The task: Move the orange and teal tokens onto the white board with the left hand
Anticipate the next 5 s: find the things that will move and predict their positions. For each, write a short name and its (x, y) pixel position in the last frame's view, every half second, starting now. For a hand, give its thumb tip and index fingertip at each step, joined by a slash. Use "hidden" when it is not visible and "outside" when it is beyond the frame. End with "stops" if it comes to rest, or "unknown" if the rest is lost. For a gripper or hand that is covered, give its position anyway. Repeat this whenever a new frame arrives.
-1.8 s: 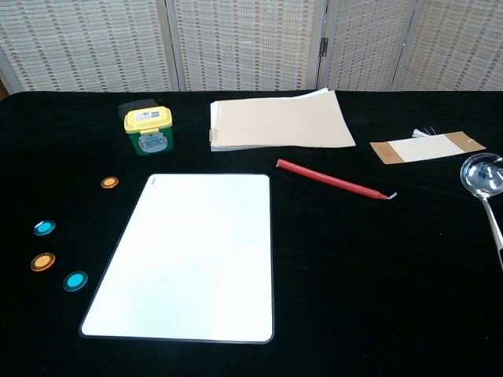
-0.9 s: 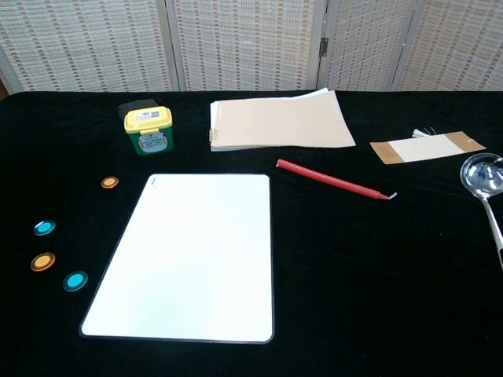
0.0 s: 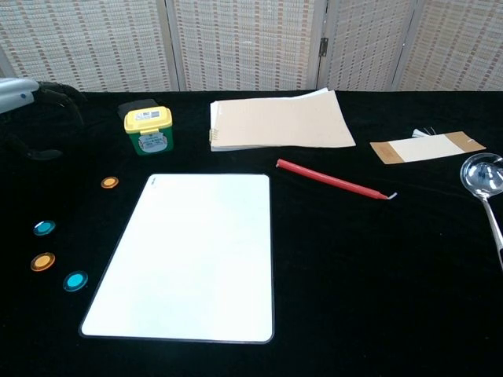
orange round token: (109, 182) (109, 182) (109, 182) (109, 182) (109, 182) (118, 179) (144, 188) (166, 209) (171, 213) stops
left hand: (60, 153)/(82, 126) (97, 177)/(111, 158) (102, 183)/(114, 167) (104, 188)/(115, 174) (106, 189)/(115, 175) (115, 188)/(125, 172) (141, 197)/(154, 181) (159, 217)/(176, 197) (106, 212)/(127, 191) (50, 248)/(72, 225) (35, 271)/(57, 246)

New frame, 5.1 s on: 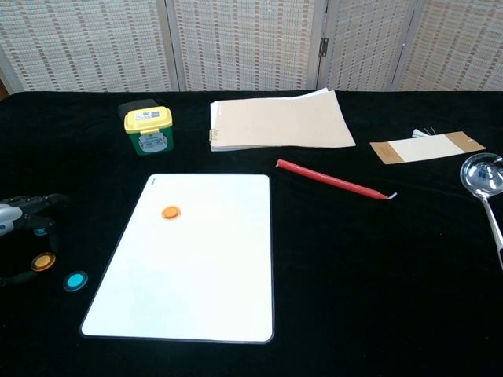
orange round token: (42, 262) (45, 261) (100, 215) (155, 195) (193, 199) (202, 213) stops
left hand: (35, 274)/(56, 250) (38, 273)/(55, 251) (93, 227)/(110, 207) (148, 206)/(164, 189) (188, 209)/(202, 194) (196, 218)/(210, 204) (179, 199)/(197, 179) (102, 212)/(119, 192) (55, 232)/(71, 211) (46, 237)/(60, 218) (41, 235)/(51, 219)

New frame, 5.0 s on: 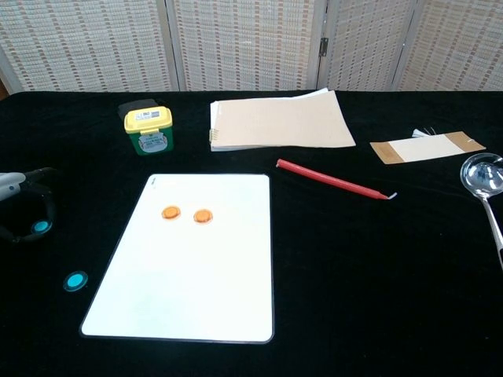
teal round token: (42, 226) (81, 217) (142, 226) (154, 242) (159, 250) stops
teal round token: (75, 281) (75, 281) (75, 281) (75, 281) (75, 281) (75, 281) (75, 281) (76, 280) (104, 247) (158, 232) (195, 244)
left hand: (41, 235)/(51, 219) (79, 227)/(92, 210) (139, 238)/(155, 221) (145, 252)/(162, 234) (120, 245)/(144, 224) (80, 273)/(107, 249) (68, 290)/(94, 265) (68, 292)/(90, 269) (98, 259)/(116, 239) (152, 244)/(170, 226) (188, 256)/(206, 239)

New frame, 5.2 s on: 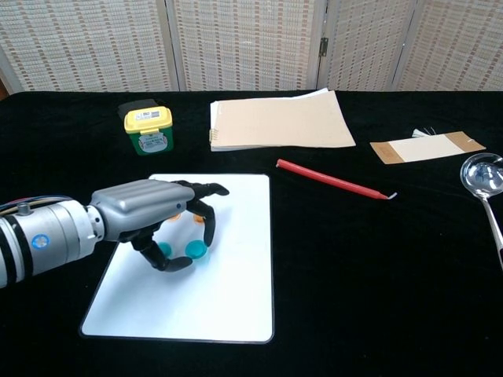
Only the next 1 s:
left hand: (190, 261)/(207, 244) (186, 254)/(219, 218) (71, 157)/(94, 112)

